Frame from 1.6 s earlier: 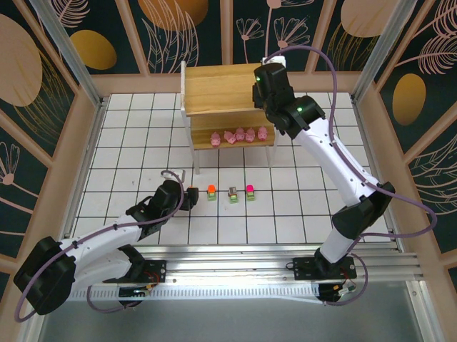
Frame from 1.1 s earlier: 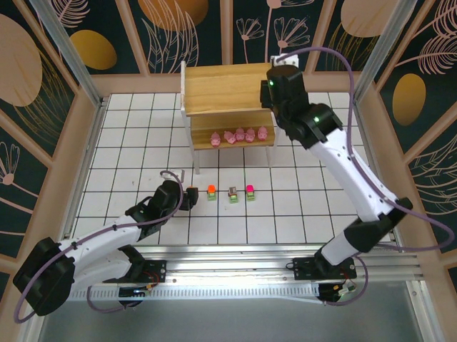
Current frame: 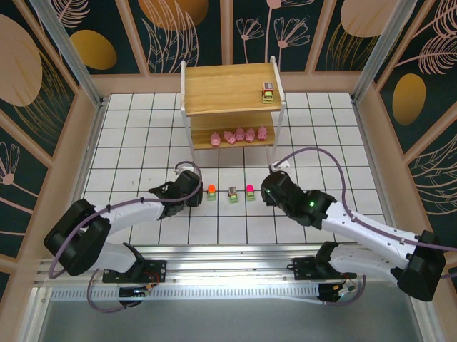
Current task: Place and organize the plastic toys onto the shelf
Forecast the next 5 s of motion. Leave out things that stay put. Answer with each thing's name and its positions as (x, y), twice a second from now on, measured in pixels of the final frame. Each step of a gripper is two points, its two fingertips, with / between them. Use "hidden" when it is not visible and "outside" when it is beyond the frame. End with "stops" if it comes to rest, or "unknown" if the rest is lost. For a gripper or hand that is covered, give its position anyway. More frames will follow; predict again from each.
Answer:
robot's left gripper: (180, 190)/(196, 191) (181, 193)/(196, 195) (183, 195)/(195, 197) (187, 196)/(196, 197) (188, 193)/(194, 194) (196, 184)/(202, 185) (210, 163)/(216, 163) (220, 136)/(227, 138) (237, 103)/(245, 104) (240, 91)/(247, 92) (245, 94)/(253, 95)

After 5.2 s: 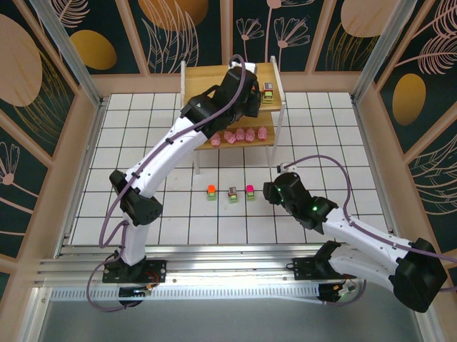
robot's left gripper: (246, 95)/(253, 96) (246, 96)/(256, 98) (247, 95)/(258, 97) (246, 94)/(258, 96) (243, 92)/(256, 94) (224, 108)/(237, 110) (201, 158)/(213, 161) (188, 179)/(202, 183) (179, 182)/(195, 184) stops
robot's right gripper: (268, 185)/(278, 185) (268, 185)/(278, 185) (268, 185)/(278, 185) (268, 185)/(278, 185) (267, 185)/(278, 185) (257, 189)/(270, 188) (250, 190)/(263, 189) (246, 192)/(259, 190) (246, 194)/(257, 192) stops

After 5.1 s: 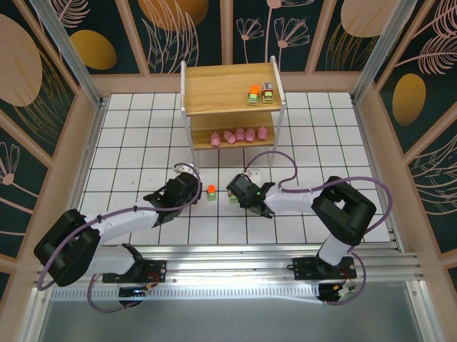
robot's right gripper: (246, 196)/(256, 195) (248, 196)/(254, 196) (246, 189)/(253, 189) (233, 159)/(240, 159) (225, 123)/(233, 123) (226, 95)/(234, 95) (230, 91)/(237, 91) (232, 93)/(240, 93) (231, 96)/(241, 96) (230, 95)/(242, 95) (227, 83)/(241, 83)

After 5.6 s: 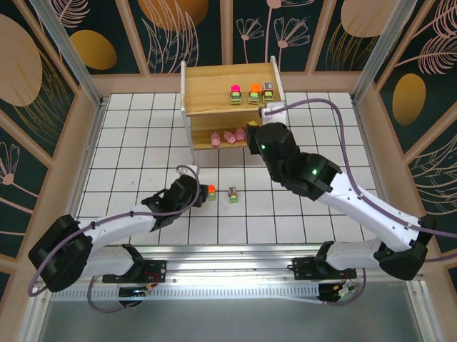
robot's left gripper: (189, 184)/(203, 186) (199, 186)/(214, 187) (204, 187)/(217, 186) (204, 191)/(217, 190) (201, 196)/(214, 194) (204, 195)/(215, 194) (206, 194)/(215, 193) (207, 194)/(214, 193) (208, 191)/(214, 191) (215, 172)/(221, 172) (220, 138)/(227, 138)
robot's right gripper: (253, 124)/(268, 122) (267, 167)/(279, 166) (266, 176)/(277, 176) (268, 180)/(279, 180) stops

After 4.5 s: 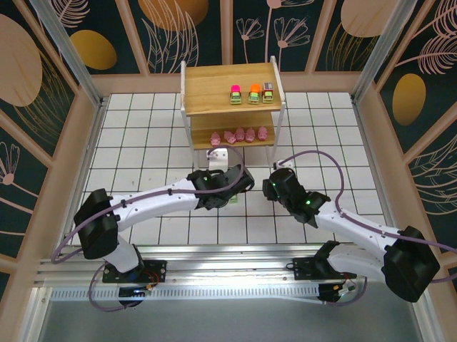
robot's left gripper: (215, 172)/(221, 172) (220, 139)/(227, 139) (212, 107)/(221, 106) (217, 95)/(225, 95) (213, 92)/(221, 92) (216, 94)/(224, 94) (215, 94)/(225, 94) (215, 94)/(226, 94) (213, 91)/(224, 90) (205, 100)/(217, 100) (188, 146)/(200, 148)
robot's right gripper: (268, 182)/(277, 182) (268, 182)/(277, 181) (268, 181)/(278, 181) (268, 180)/(278, 180) (268, 180)/(278, 180) (268, 180)/(278, 179) (268, 180)/(278, 179) (268, 180)/(278, 179) (268, 180)/(278, 179) (257, 182)/(269, 181) (244, 189)/(258, 188)

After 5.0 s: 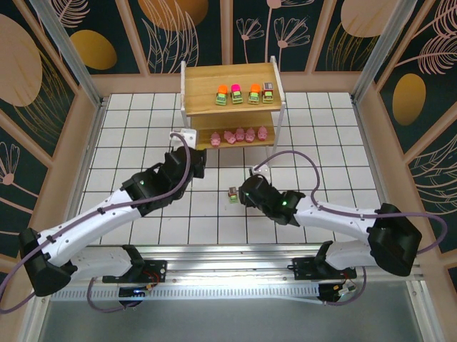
robot's left gripper: (188, 147)/(200, 149) (181, 172)/(193, 174) (181, 184)/(193, 186) (190, 186)/(202, 188) (191, 187)/(203, 190) (191, 187)/(203, 191) (191, 188)/(203, 191) (192, 188)/(204, 191) (195, 187)/(207, 192) stops
robot's right gripper: (244, 189)/(258, 188) (235, 195)/(249, 193) (229, 194)/(243, 193) (227, 192)/(240, 191) (227, 193)/(239, 191) (228, 192)/(237, 190) (229, 191)/(236, 190) (232, 191)/(237, 190) (223, 171)/(230, 170) (214, 146)/(221, 145) (200, 114)/(207, 113)

